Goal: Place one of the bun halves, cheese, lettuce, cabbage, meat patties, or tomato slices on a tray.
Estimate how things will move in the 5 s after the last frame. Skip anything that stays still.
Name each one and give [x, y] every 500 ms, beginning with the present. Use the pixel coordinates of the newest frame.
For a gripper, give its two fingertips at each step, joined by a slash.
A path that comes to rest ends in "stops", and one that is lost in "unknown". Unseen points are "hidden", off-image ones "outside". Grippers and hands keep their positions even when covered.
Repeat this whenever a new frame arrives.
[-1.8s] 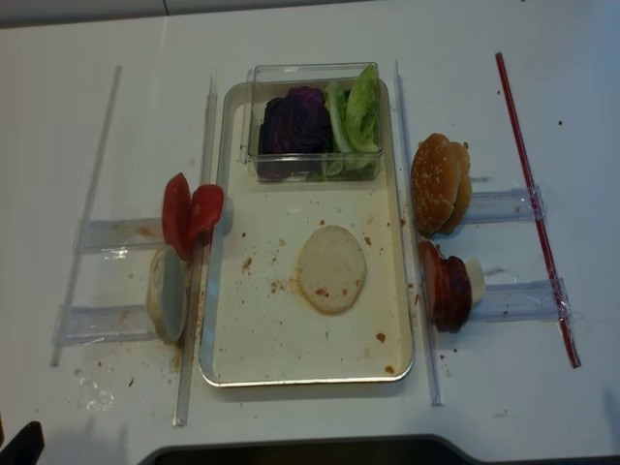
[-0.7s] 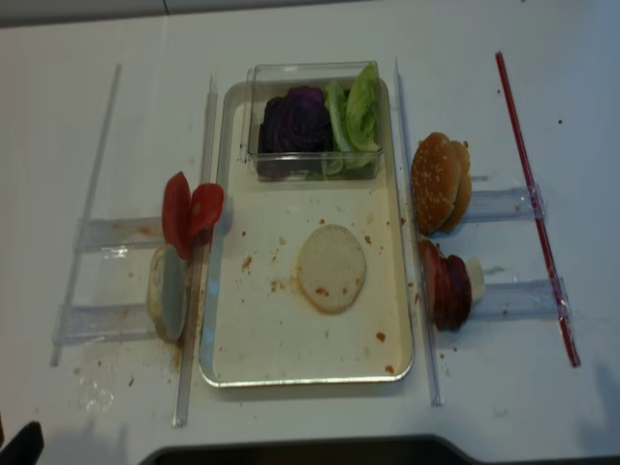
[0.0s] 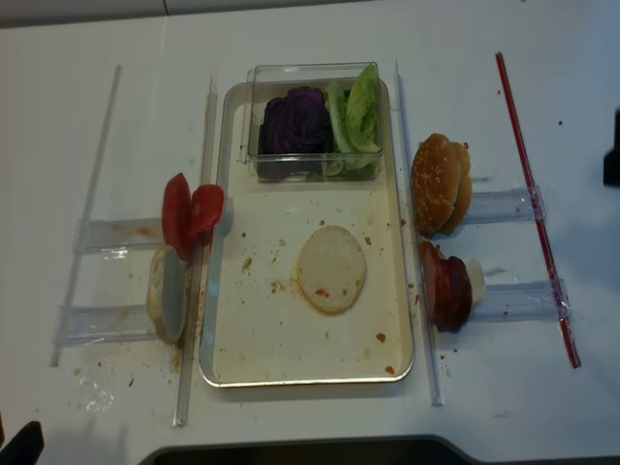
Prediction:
green lettuce leaf: [337, 122] [337, 122] [337, 122] [337, 122] [337, 122] [339, 123] [342, 124] [341, 115] [338, 97] [338, 93] [336, 142]
green lettuce leaf: [362, 112] [362, 112] [362, 112] [362, 112] [362, 112] [362, 116] [358, 118] [355, 111] [353, 93] [353, 88] [350, 139]
right gripper: outside outside [380, 57]/[424, 59] [323, 89]/[361, 87] [321, 118]/[358, 116] [327, 139]/[357, 135] [336, 146]/[350, 144] [336, 130]/[343, 129] [333, 106]/[340, 104] [335, 99]/[342, 98] [335, 150]/[342, 149]

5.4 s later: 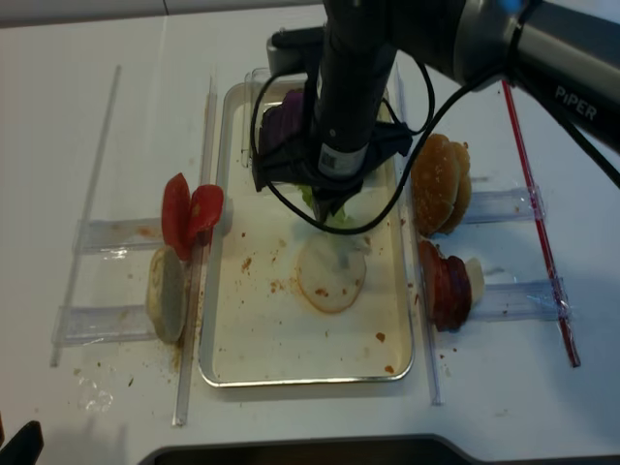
green lettuce leaf: [325, 218] [320, 248] [316, 267] [311, 273] [303, 270] [298, 268] stops
green lettuce leaf: [338, 213] [335, 242] [332, 259] [333, 265] stops
right gripper: [321, 224]/[327, 223] [318, 261]/[325, 259] [315, 284]/[323, 282] [307, 294]/[327, 289] [295, 292]/[337, 282] [294, 272]/[345, 260] [317, 223]/[371, 213] [388, 149]/[446, 145] [460, 75]/[520, 76] [494, 52]/[555, 51] [525, 68]/[585, 65]

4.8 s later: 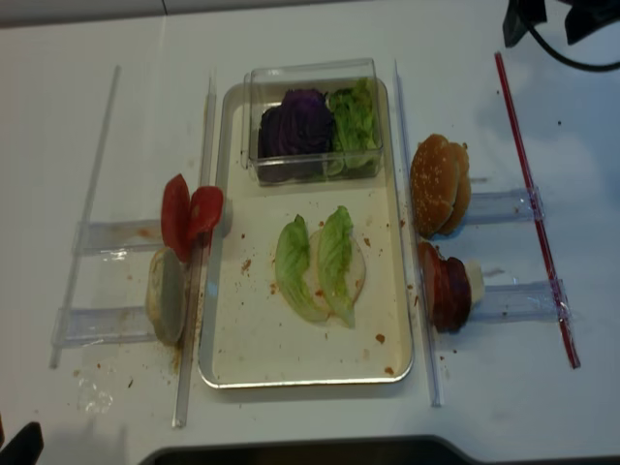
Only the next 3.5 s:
right gripper: [509, 46]/[570, 44] [560, 113]/[618, 111] outside outside outside outside outside outside

